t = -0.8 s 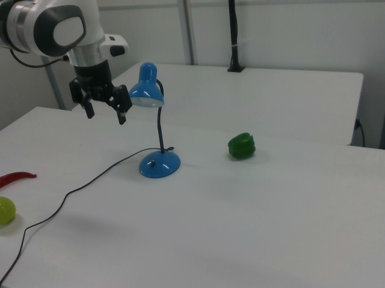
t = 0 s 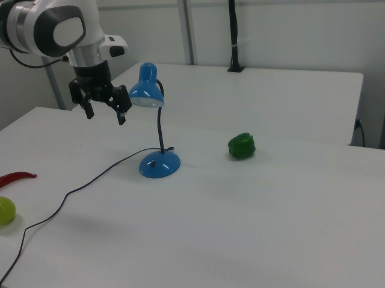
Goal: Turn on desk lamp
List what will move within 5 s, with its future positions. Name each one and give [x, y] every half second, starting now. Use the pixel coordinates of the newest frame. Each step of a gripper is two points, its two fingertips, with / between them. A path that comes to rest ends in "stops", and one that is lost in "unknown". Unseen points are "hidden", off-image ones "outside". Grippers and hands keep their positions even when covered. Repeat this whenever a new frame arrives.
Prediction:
black robot gripper: [90, 118]/[121, 124] [99, 123]/[114, 126] [108, 128]/[111, 129] [118, 133]/[120, 135] [127, 139]/[130, 140] [136, 145]/[138, 146] [141, 150]/[144, 150] [146, 155]/[149, 155] [149, 160]/[151, 161] [150, 164]/[153, 165] [151, 164]/[153, 165]

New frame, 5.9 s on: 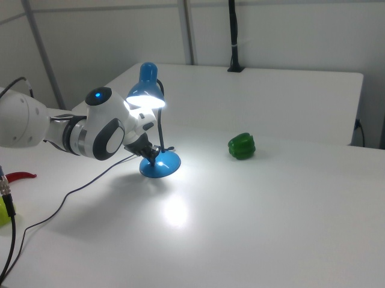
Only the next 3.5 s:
black robot gripper: [152, 164]/[153, 165] [151, 164]/[153, 165] [143, 166]/[148, 168] [125, 171]/[137, 174] [106, 176]/[126, 180] [95, 155]/[118, 160] [85, 130]/[111, 137] [78, 113]/[105, 121]

